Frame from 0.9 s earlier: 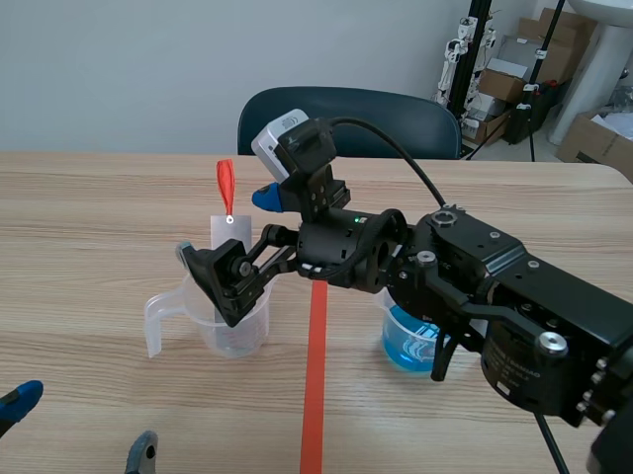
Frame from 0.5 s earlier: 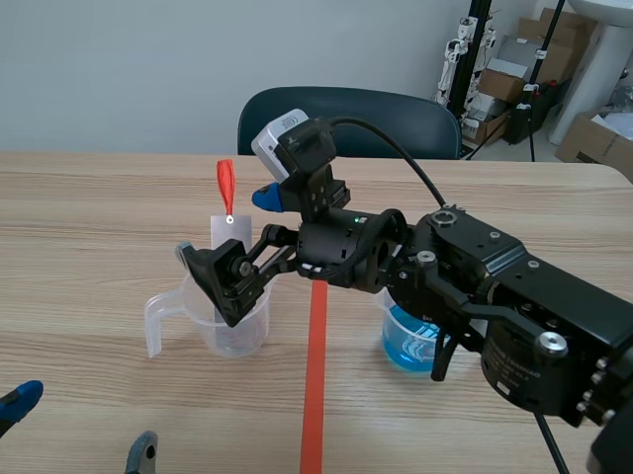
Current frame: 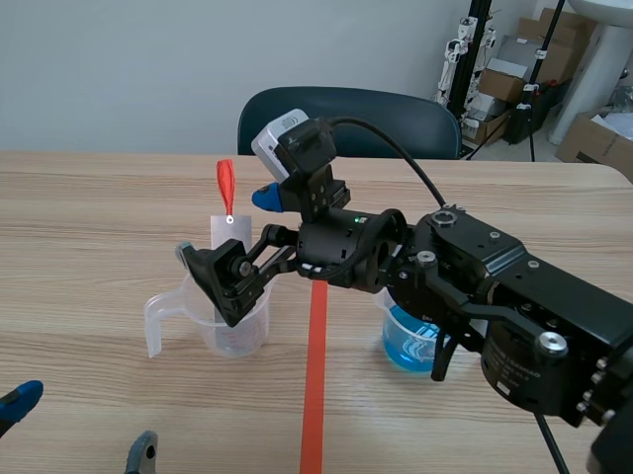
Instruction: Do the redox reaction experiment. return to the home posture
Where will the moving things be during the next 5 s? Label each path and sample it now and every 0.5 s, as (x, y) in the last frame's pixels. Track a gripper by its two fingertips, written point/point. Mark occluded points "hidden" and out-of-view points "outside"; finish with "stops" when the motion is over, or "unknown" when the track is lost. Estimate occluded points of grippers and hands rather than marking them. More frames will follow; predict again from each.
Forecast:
robot's left gripper: (38, 396)/(138, 439) (18, 406)/(122, 445) outside outside/(31, 282) (35, 184)/(98, 298) (32, 177)/(92, 289) (33, 164)/(96, 266) stops
robot's right gripper: (192, 247)/(260, 202) (191, 223)/(263, 179) (264, 176)/(348, 128) (389, 181)/(484, 126) (511, 188)/(627, 123) (509, 187)/(628, 94) (510, 256)/(619, 157) (517, 244)/(631, 148) stops

